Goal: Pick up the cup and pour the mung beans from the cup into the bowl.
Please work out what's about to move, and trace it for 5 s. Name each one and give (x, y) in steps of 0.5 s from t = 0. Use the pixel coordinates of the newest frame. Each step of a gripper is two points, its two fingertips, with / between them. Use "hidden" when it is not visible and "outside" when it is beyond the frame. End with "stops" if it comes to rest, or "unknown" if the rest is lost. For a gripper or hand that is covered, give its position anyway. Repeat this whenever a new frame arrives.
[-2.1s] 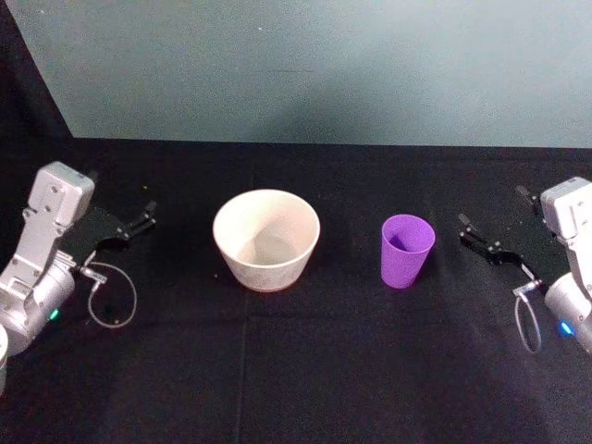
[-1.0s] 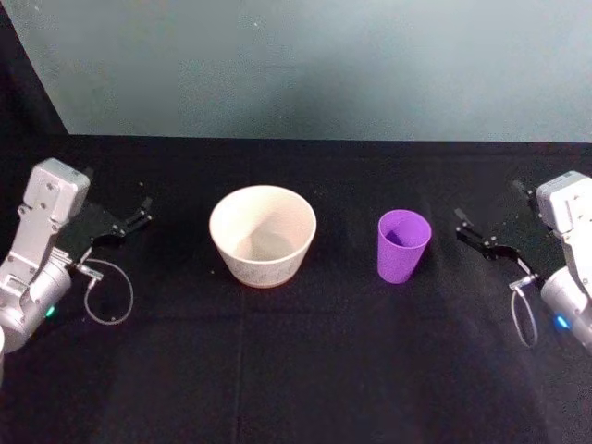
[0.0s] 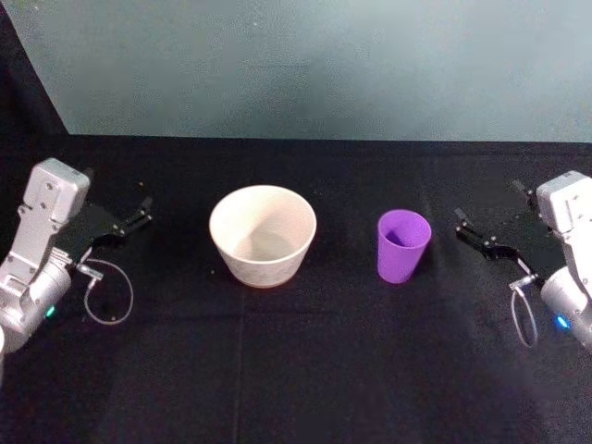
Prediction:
purple cup: (403, 247) (403, 247) (394, 247) (385, 246) (378, 244) (374, 241) (373, 235) (376, 208) (385, 177) stops
robot's right gripper: (450, 215)/(503, 187) (441, 229)/(493, 200) (399, 264)/(445, 232) (370, 257)/(413, 226) (347, 250)/(389, 221) (339, 245)/(380, 217) (336, 236)/(372, 212) (336, 212)/(368, 189) (348, 170)/(383, 148) stops

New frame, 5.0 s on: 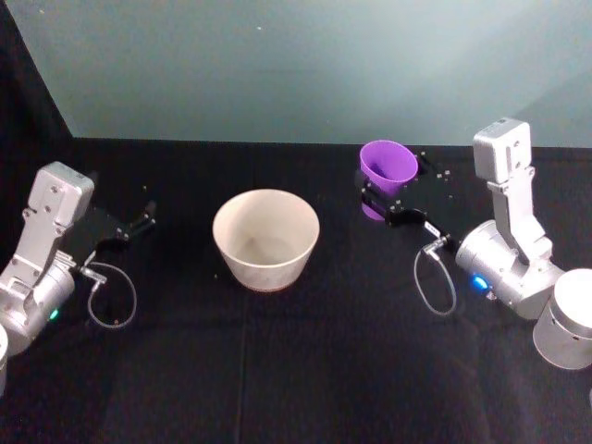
purple cup: (385, 177) (385, 177) (385, 177) (385, 177) (385, 177) (385, 177) (385, 177) (385, 177) (380, 175) (366, 167) (338, 160)
robot's right gripper: (346, 173)/(381, 150) (346, 174)/(381, 151) (346, 174)/(381, 151) (346, 174)/(381, 151) (346, 174)/(381, 151) (346, 174)/(381, 151) (346, 174)/(381, 151) (346, 174)/(381, 151) (346, 174)/(381, 151) (335, 175)/(365, 140) (305, 175)/(326, 134)

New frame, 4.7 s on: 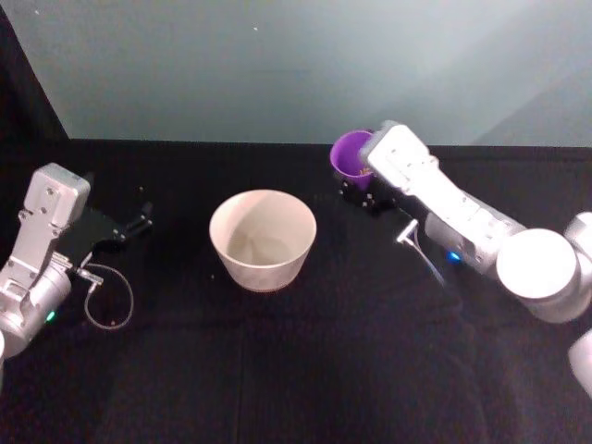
purple cup: (360, 162) (327, 159) (316, 166) (305, 173) (298, 177) (295, 177) (292, 179) (290, 181) (288, 181) stops
mung beans: (368, 176) hidden hidden hidden (301, 187) (295, 189) (289, 192) (285, 194) (282, 195) (278, 197) (273, 207)
robot's right gripper: (328, 171)/(355, 133) (295, 177)/(313, 135) (277, 183)/(283, 140) (272, 196)/(269, 155) (272, 197)/(265, 159) (270, 197)/(260, 159) (268, 196)/(257, 158) stops

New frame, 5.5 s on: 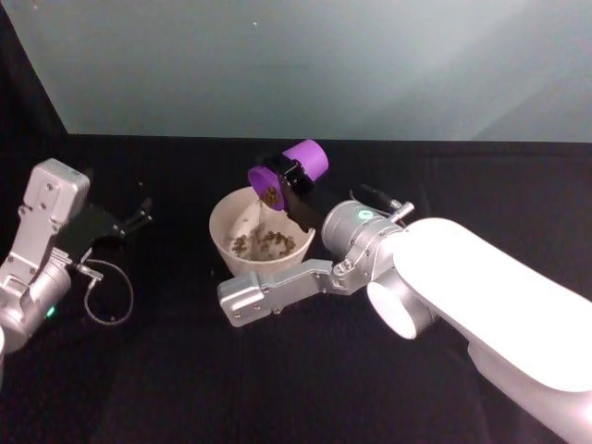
purple cup: (287, 174) (286, 175) (286, 176) (286, 178) (288, 179) (289, 174) (289, 171) (288, 170) (297, 147) (314, 115) (337, 94)
mung beans: (267, 225) (266, 231) (264, 238) (264, 244) stops
robot's right gripper: (269, 195)/(252, 161) (269, 197)/(252, 163) (269, 197)/(251, 163) (270, 196)/(251, 163) (273, 194)/(246, 169) (276, 189)/(242, 171) (276, 186)/(242, 170) (276, 186)/(240, 171) (278, 167)/(254, 138) (287, 133)/(289, 88) (312, 109)/(338, 64)

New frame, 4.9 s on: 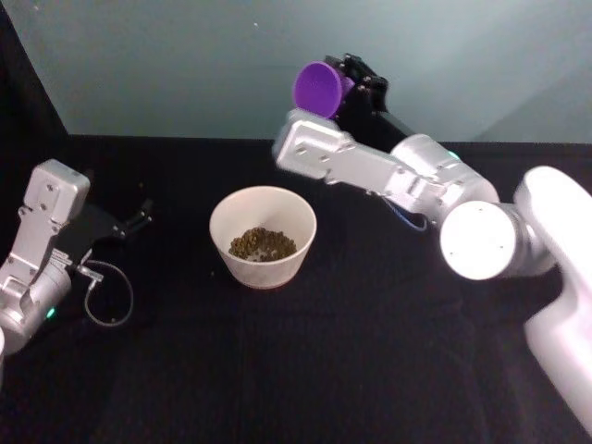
purple cup: (328, 89) (364, 118) (372, 160) (369, 174) (371, 172) (363, 188) (357, 207) (358, 219) (359, 225) stops
robot's right gripper: (302, 111)/(323, 65) (334, 128)/(369, 93) (337, 166)/(372, 143) (333, 171)/(368, 148) (341, 161)/(376, 140) (330, 185)/(361, 166) (324, 207)/(354, 187) (324, 212)/(360, 188) (330, 187)/(373, 160) (391, 142)/(445, 125) (400, 191)/(451, 174)

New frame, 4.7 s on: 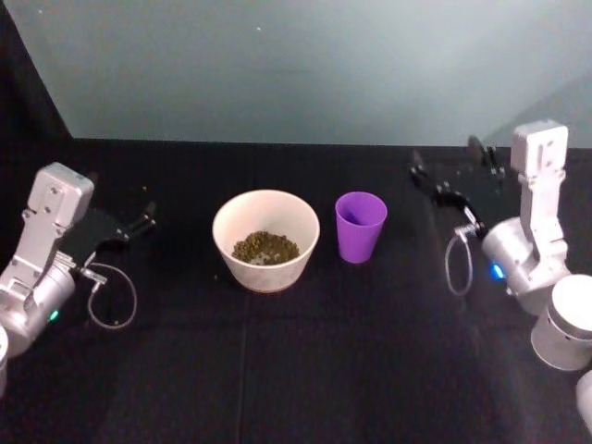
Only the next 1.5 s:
robot's right gripper: (402, 158)/(455, 142) (399, 193)/(449, 176) stops

